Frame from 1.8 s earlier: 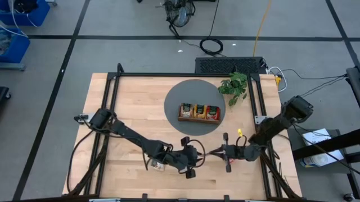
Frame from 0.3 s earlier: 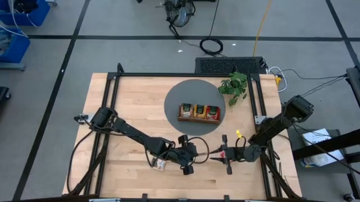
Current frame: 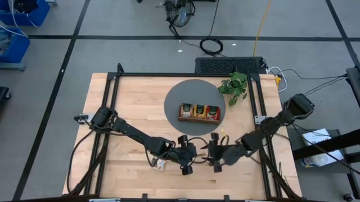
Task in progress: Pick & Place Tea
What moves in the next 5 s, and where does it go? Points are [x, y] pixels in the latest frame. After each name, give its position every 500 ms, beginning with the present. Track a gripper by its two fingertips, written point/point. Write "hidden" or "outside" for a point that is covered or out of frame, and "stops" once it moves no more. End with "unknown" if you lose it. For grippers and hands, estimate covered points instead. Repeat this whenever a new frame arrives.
red tea bag: [201, 155] [199, 155] [198, 157] [204, 140] [210, 123] [213, 115] stops
white tea bag: [159, 163] [159, 163] [159, 163] [159, 163] [159, 163] [159, 163] [159, 163] [159, 163] hidden [163, 162] [173, 158]
robot's left gripper: [197, 155]/[197, 155] [196, 155]/[196, 155] [196, 155]/[196, 155] [192, 156]/[192, 160] [183, 165]/[183, 171] [183, 163]/[184, 169] [184, 161]/[185, 167] [173, 170]/[174, 176] [157, 166]/[160, 170] [153, 164]/[156, 167] [156, 154]/[160, 157]
robot's right gripper: [201, 158]/[201, 150] [199, 162]/[197, 155] [197, 158]/[197, 158] [200, 154]/[200, 154] [210, 119]/[210, 119] [212, 113]/[212, 113] [212, 116]/[212, 114] [207, 121]/[207, 114] [212, 153]/[209, 145] [208, 156]/[206, 152] [208, 158]/[207, 154]

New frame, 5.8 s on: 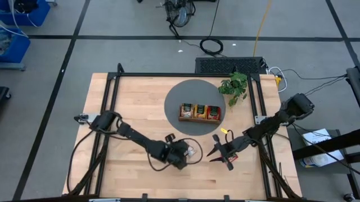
white tea bag: [188, 151] [192, 150] [193, 150] [192, 151] [196, 153] [199, 154] [197, 154] [197, 155] [195, 155] [193, 157] [192, 158]
robot's left gripper: [179, 147]/[181, 151] [185, 147]/[187, 151] [185, 148]/[187, 153] [187, 147]/[188, 152] [186, 145]/[189, 149] [190, 146]/[192, 150] [192, 146]/[194, 150] [191, 146]/[194, 152] [191, 148]/[195, 156] [184, 150]/[188, 157] [186, 152]/[190, 160]
robot's right gripper: [208, 161]/[206, 157] [199, 157]/[198, 153] [194, 154]/[194, 153] [199, 152]/[199, 151] [200, 154]/[200, 154] [203, 161]/[203, 161] [202, 155]/[202, 155] stops

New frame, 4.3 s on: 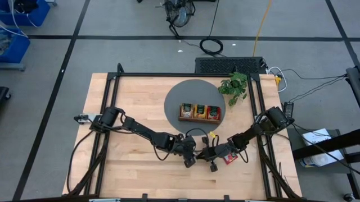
robot's left gripper: [188, 151]/[192, 157] [184, 152]/[188, 160] [189, 155]/[192, 162] [193, 158]/[195, 163] [190, 158]/[193, 163] [186, 154]/[189, 160] [187, 154]/[190, 159] [191, 151]/[193, 157] [193, 149]/[196, 154] [196, 152]/[198, 154] [193, 153]/[193, 153]

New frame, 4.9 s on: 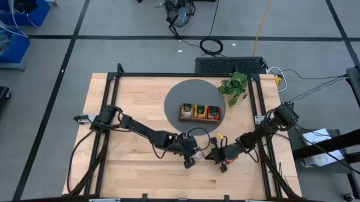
white tea bag: [197, 155] [193, 160] [192, 160] [194, 161] [195, 161] [194, 160] [189, 148] [185, 115] [186, 113] stops
robot's left gripper: [195, 153]/[195, 153] [190, 161]/[190, 161] [188, 162]/[188, 162] [191, 162]/[191, 162] [192, 162]/[192, 162] [192, 159]/[192, 161] [174, 164]/[176, 171] [173, 162]/[173, 163] [173, 162]/[174, 162] [177, 159]/[177, 160] [177, 160]/[177, 161]
robot's right gripper: [204, 158]/[204, 158] [203, 162]/[202, 157] [196, 165]/[194, 157] [193, 166]/[191, 158] [192, 165]/[191, 160] [192, 162]/[192, 162] [190, 150]/[190, 150] [183, 115]/[183, 115] [188, 108]/[188, 108] [187, 111]/[187, 111] [187, 115]/[187, 114]

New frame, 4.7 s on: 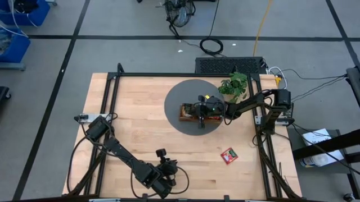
red tea bag: [229, 156] [229, 156] [229, 156] [229, 156] [229, 156] [229, 156] [229, 156] [229, 156] [223, 158] [214, 161] [207, 165]
robot's left gripper: [177, 159]/[177, 161] [177, 161]/[178, 163] [178, 164]/[179, 166] [180, 161]/[181, 162] [181, 159]/[182, 161] [181, 161]/[182, 162] [193, 170]/[193, 172] [202, 167]/[202, 168] stops
robot's right gripper: [187, 112]/[187, 112] [186, 116]/[186, 114] [189, 111]/[190, 107] [193, 120]/[193, 119] [188, 112]/[188, 112] [190, 119]/[190, 119] [221, 152]/[221, 152] [225, 157]/[225, 157] [224, 160]/[224, 160] [214, 164]/[214, 164] [208, 166]/[208, 166]

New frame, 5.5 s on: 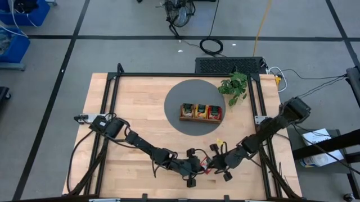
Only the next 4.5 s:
red tea bag: [207, 165] [208, 165] [209, 164] [211, 165] stops
robot's right gripper: [207, 169]/[207, 169] [215, 160]/[215, 160] [217, 163]/[217, 162] [217, 164]/[217, 162] [217, 165]/[217, 162] [219, 164]/[218, 162] [220, 164]/[219, 161] [229, 171]/[229, 169] [221, 167]/[221, 167] [214, 163]/[214, 163]

